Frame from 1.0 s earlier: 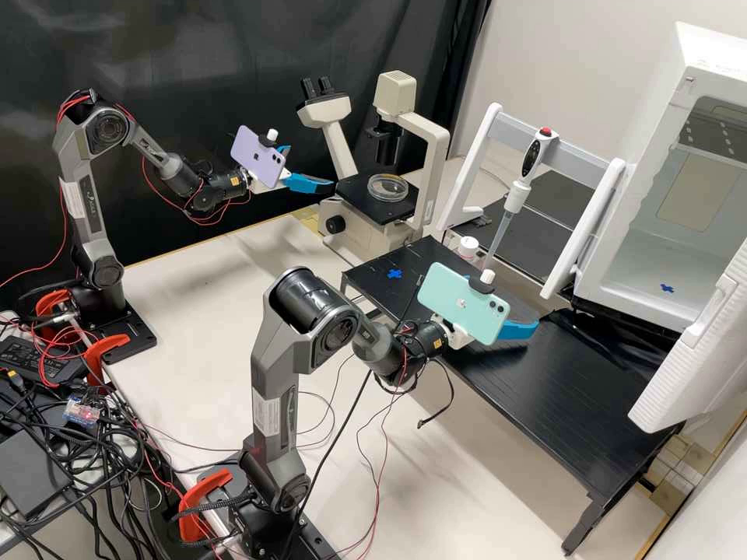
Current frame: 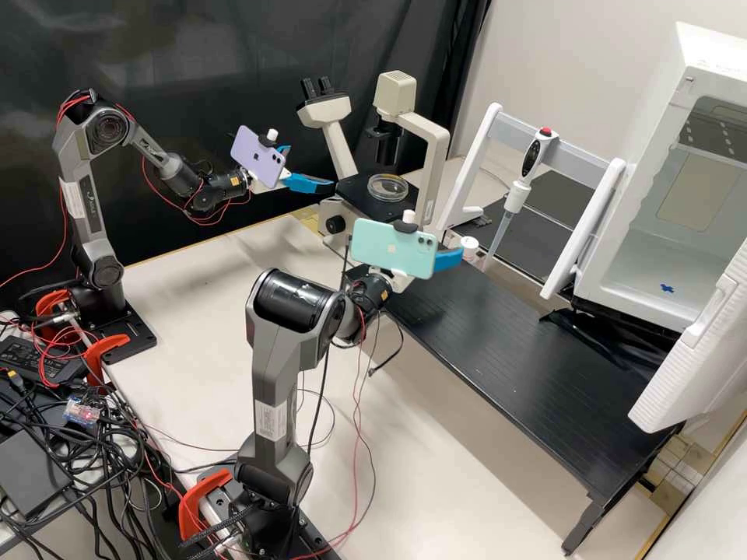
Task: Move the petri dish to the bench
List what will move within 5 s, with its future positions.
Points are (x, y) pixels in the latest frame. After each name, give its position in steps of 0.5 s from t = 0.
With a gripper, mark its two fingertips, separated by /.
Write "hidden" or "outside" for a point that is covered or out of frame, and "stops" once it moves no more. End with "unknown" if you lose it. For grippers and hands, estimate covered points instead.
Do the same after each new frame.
clear petri dish: (388, 187) (388, 187) (388, 187) (388, 187) (388, 187) (389, 187) (386, 191) (384, 196) (395, 221) (406, 246) (400, 267)
robot's right gripper: (463, 251)/(391, 227) (422, 199)/(352, 189) (416, 194)/(352, 183) (418, 203)/(361, 185) (405, 202)/(377, 193) (404, 204)/(376, 196) (407, 207)/(379, 199) (398, 212)/(367, 203) (397, 219)/(363, 210) (426, 253)/(391, 242) (438, 282)/(365, 257)

